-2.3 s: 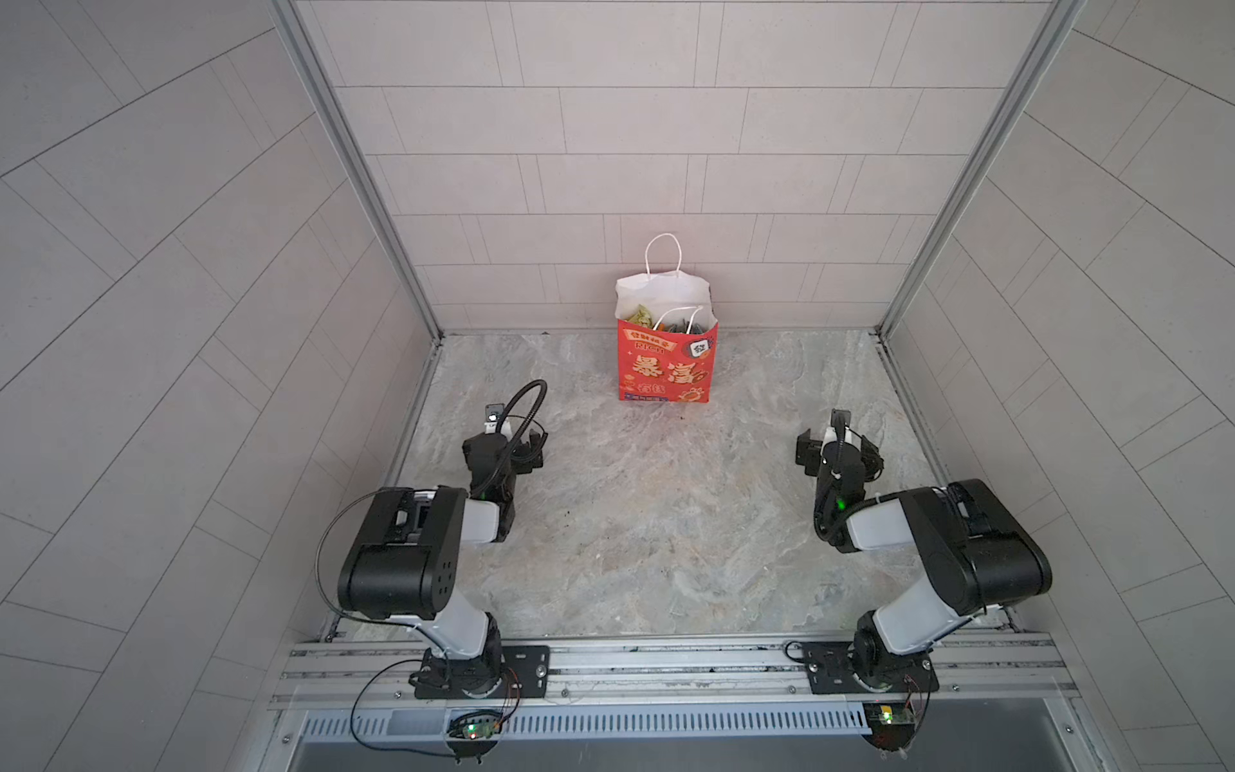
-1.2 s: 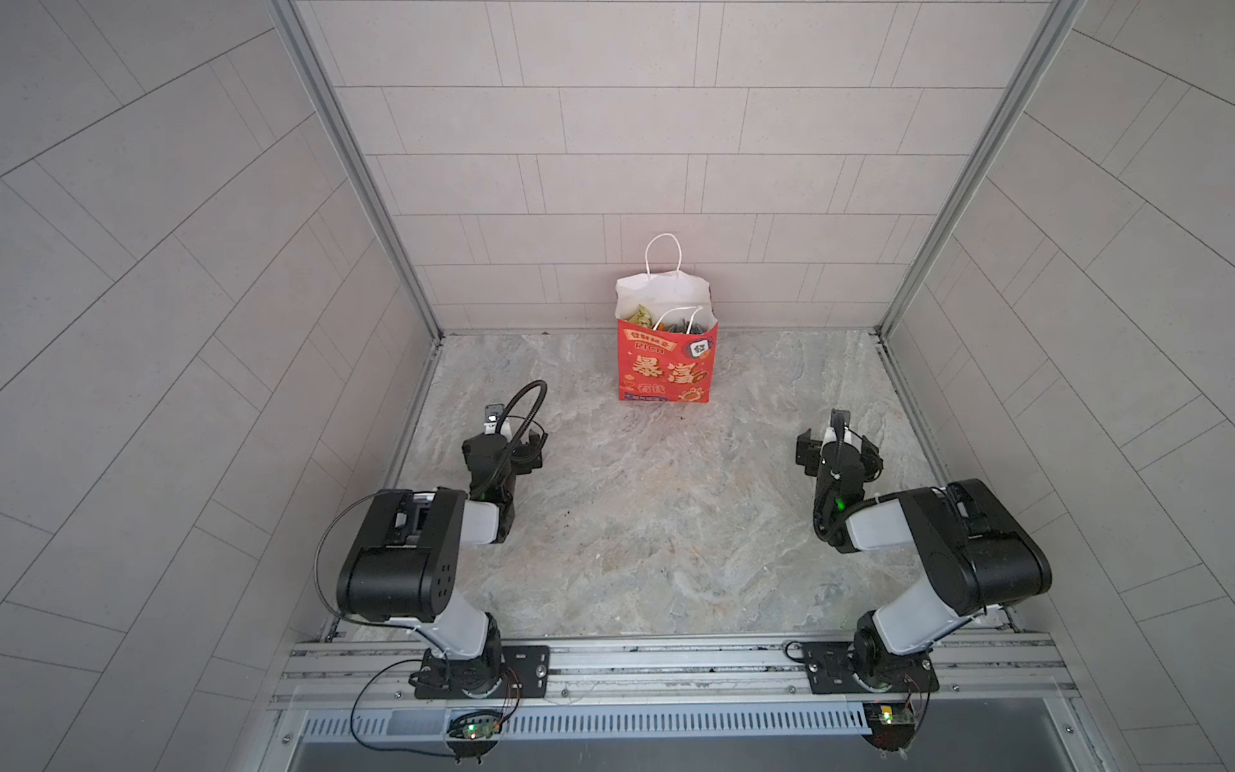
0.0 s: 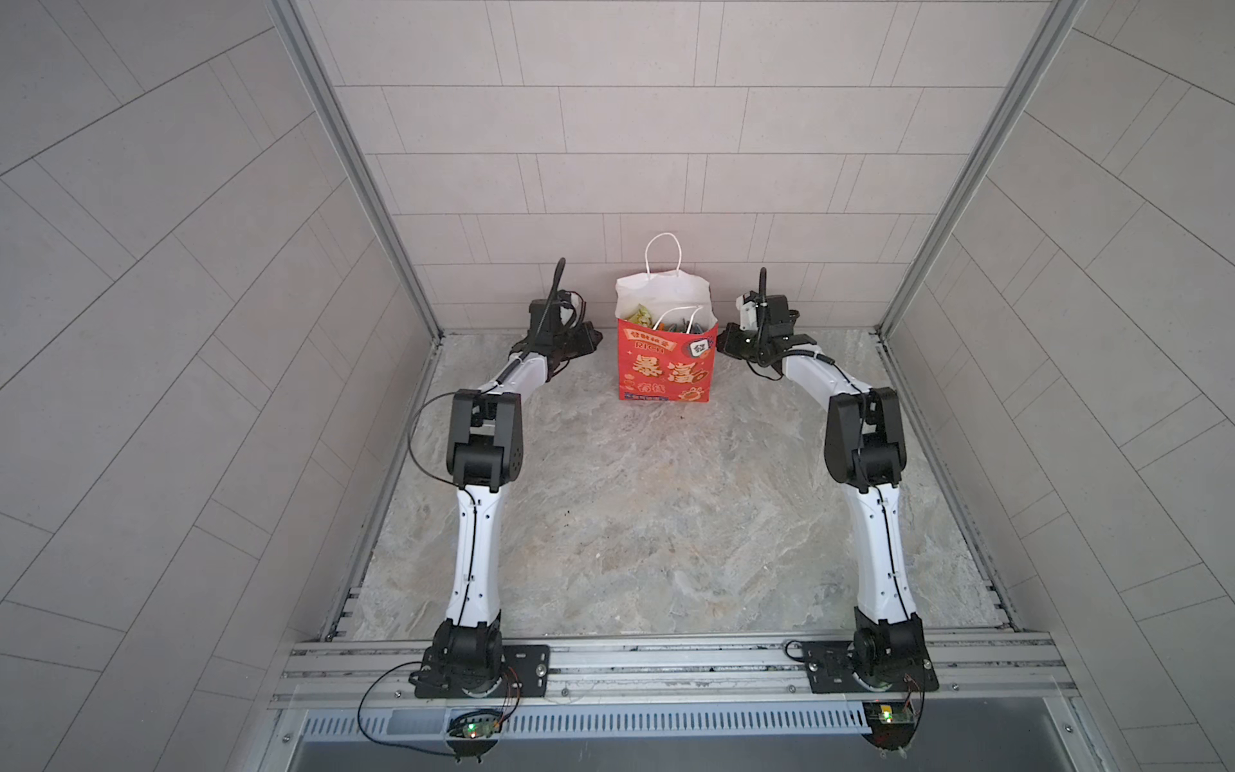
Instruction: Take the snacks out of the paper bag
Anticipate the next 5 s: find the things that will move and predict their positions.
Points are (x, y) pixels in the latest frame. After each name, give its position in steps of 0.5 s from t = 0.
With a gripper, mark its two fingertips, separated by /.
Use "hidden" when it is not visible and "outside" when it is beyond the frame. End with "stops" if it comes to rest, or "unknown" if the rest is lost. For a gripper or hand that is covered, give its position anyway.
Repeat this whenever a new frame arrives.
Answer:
red paper bag: (666, 340) (666, 338) (666, 342) (668, 353) (670, 357) (669, 357) (667, 362) (665, 378) (660, 390) stops
yellow snack packet: (641, 322) (642, 322) (641, 327) (641, 342) (640, 347) (639, 347) (637, 353) (634, 368) (632, 380) stops
orange snack packet: hidden hidden hidden (656, 355) (656, 355) (655, 355) (653, 360) (652, 375) (651, 389) stops
left gripper: (594, 332)/(602, 340) (615, 335)/(619, 344) (620, 341)/(624, 351) (616, 349)/(622, 357) (614, 348)/(620, 356) (617, 352)/(622, 360) (620, 365)/(624, 375) (619, 381)/(622, 391) (615, 394)/(619, 404) (611, 400)/(615, 409) (609, 403)/(613, 413)
right gripper: (724, 334)/(716, 344) (718, 337)/(713, 346) (718, 342)/(713, 351) (725, 354)/(719, 363) (729, 346)/(723, 355) (726, 348)/(721, 356) (723, 368)/(718, 378) (724, 395)/(717, 406) (729, 410)/(721, 418) (737, 372)/(735, 383) (733, 318)/(745, 342)

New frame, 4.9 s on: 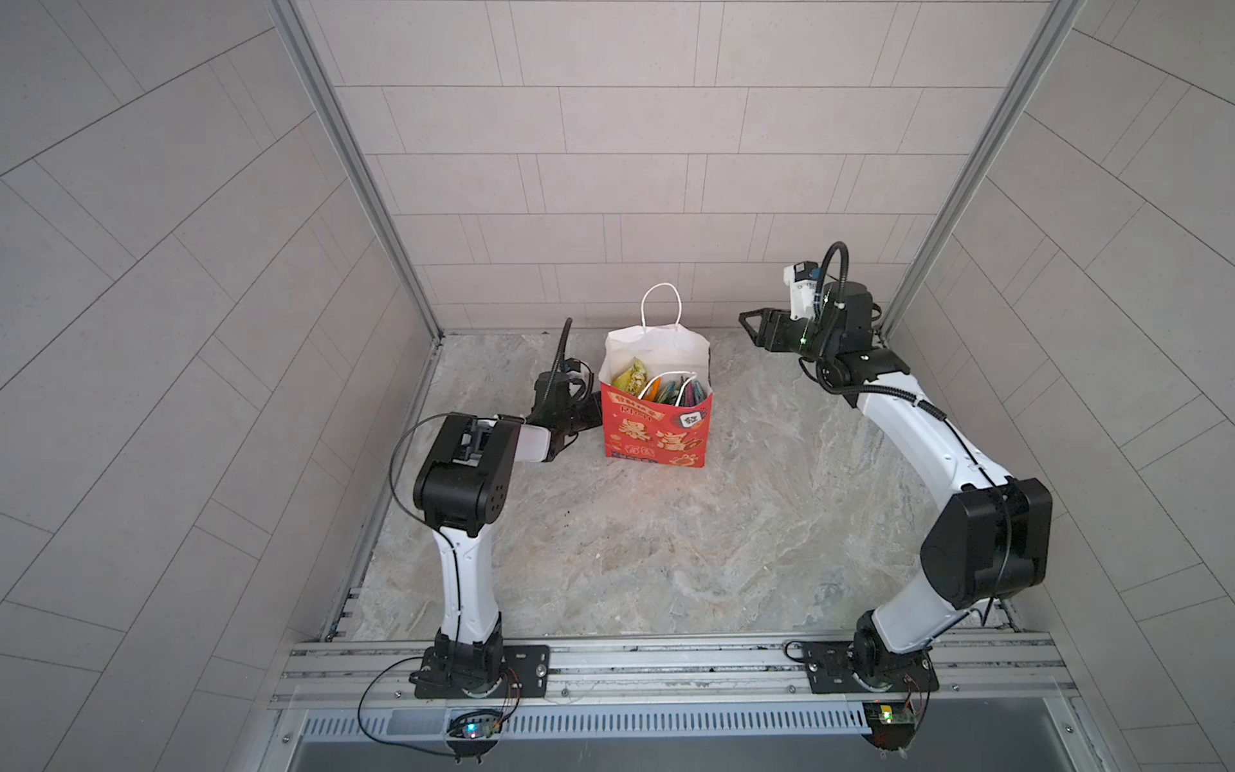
red paper bag: (656, 394) (664, 398) (664, 398) (664, 398) (664, 398) (665, 393) (674, 379) (689, 361) (691, 386) (685, 411) (683, 427)
yellow snack packet: (631, 382) (635, 384) (635, 384) (635, 384) (635, 384) (638, 379) (648, 371) (660, 369) (662, 389) (659, 401) (655, 409)
orange snack packet: (650, 392) (656, 394) (656, 394) (656, 394) (656, 394) (659, 388) (667, 376) (675, 365) (681, 394) (678, 406) (674, 413)
left gripper: (610, 403)/(614, 413) (606, 401)/(612, 411) (526, 386)/(562, 372) (544, 384)/(579, 377) (585, 390)/(607, 396) (593, 388)/(609, 396) (582, 382)/(598, 387) (577, 390)/(592, 386) (596, 410)/(615, 405) (600, 428)/(622, 422) (628, 452)/(649, 452)
right gripper: (741, 315)/(751, 340) (702, 330)/(722, 349) (689, 340)/(710, 358) (687, 348)/(710, 364) (695, 347)/(712, 359) (704, 345)/(711, 351) (712, 330)/(718, 336) (718, 315)/(724, 320) (738, 347)/(742, 353) (721, 387)/(725, 393) (719, 400)/(723, 406)

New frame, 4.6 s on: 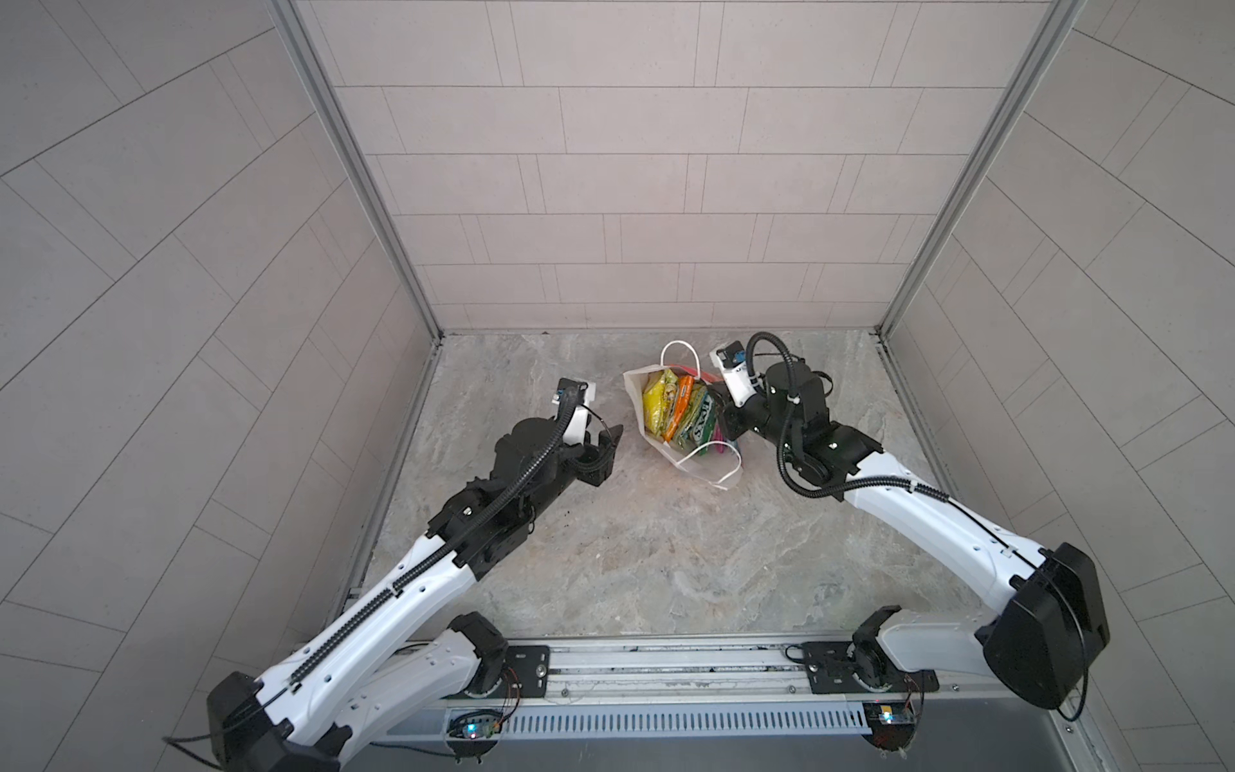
left gripper: (600, 430)/(623, 425) (635, 457)/(656, 459) (652, 443)/(671, 447) (669, 428)/(687, 435) (675, 422)/(693, 429) (671, 425)/(688, 434) (671, 442)/(689, 455) (667, 427)/(685, 440) (665, 417)/(685, 429) stops

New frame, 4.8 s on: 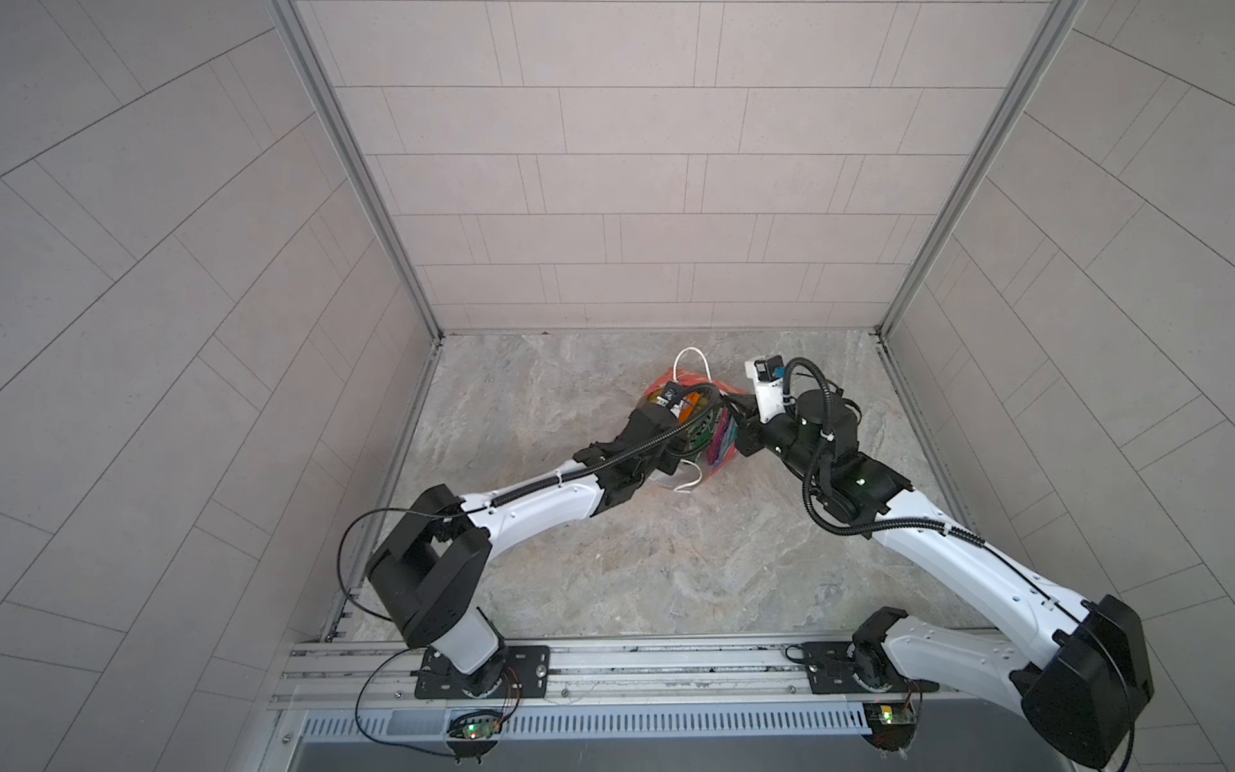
yellow snack packet: (671, 409) (672, 410) (673, 411) (675, 407) (682, 401) (683, 400) (680, 398) (675, 403) (670, 397) (646, 367) (539, 330)
left gripper: (670, 415)/(689, 427) (670, 419)/(689, 431) (670, 423)/(689, 436) (671, 407)/(689, 419) (680, 403)/(692, 412) (685, 403)/(691, 409) (679, 403)/(685, 409) (670, 411)/(675, 417) (656, 405)/(662, 411) (623, 374)/(627, 379) (538, 344)/(544, 348)

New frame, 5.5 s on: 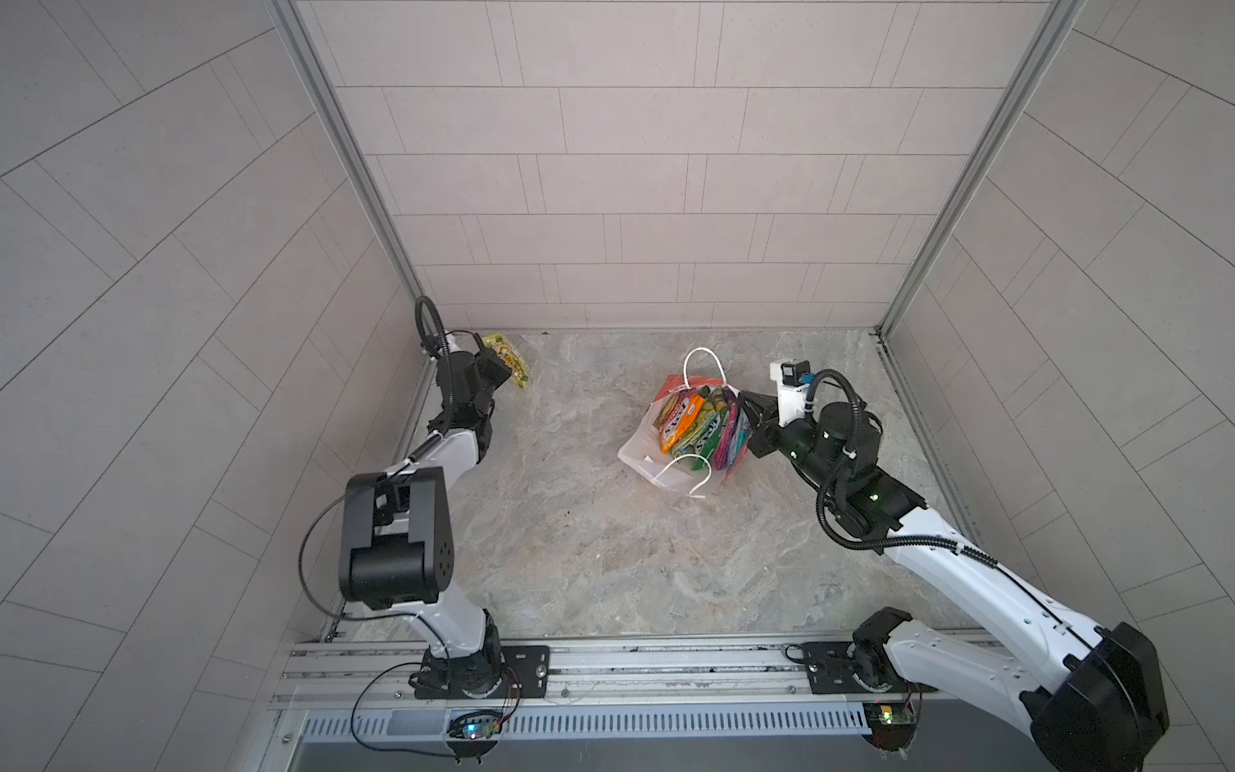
yellow snack packet: (504, 359) (502, 369) (498, 381) stops
left gripper: (500, 363)/(506, 369) (496, 374)/(502, 380) (467, 367)/(495, 391) (478, 362)/(509, 381) (572, 369)/(599, 366) (649, 411)/(668, 427) (681, 430)/(700, 450) (691, 425)/(710, 444) (695, 413)/(714, 432) (693, 413)/(712, 432) (687, 420)/(706, 437)

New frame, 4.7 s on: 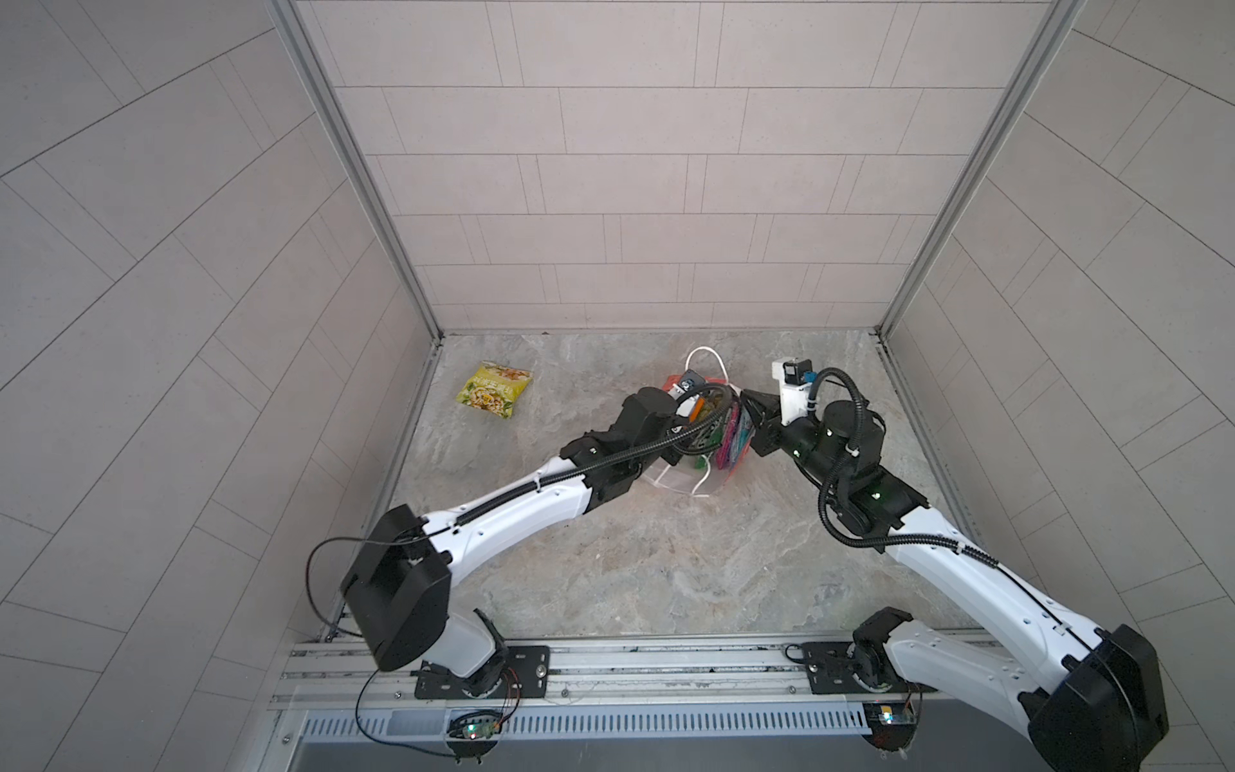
orange snack packet: (689, 415) (689, 415) hidden hidden hidden hidden hidden (677, 395) (662, 386) hidden hidden
left gripper: (685, 419)/(704, 436) (688, 420)/(708, 438) (698, 416)/(716, 433) (697, 410)/(713, 426) (701, 409)/(711, 421) (703, 408)/(708, 415) (688, 409)/(694, 415) (653, 408)/(659, 414) (619, 391)/(625, 396) (604, 374)/(611, 378) (606, 364)/(614, 368)

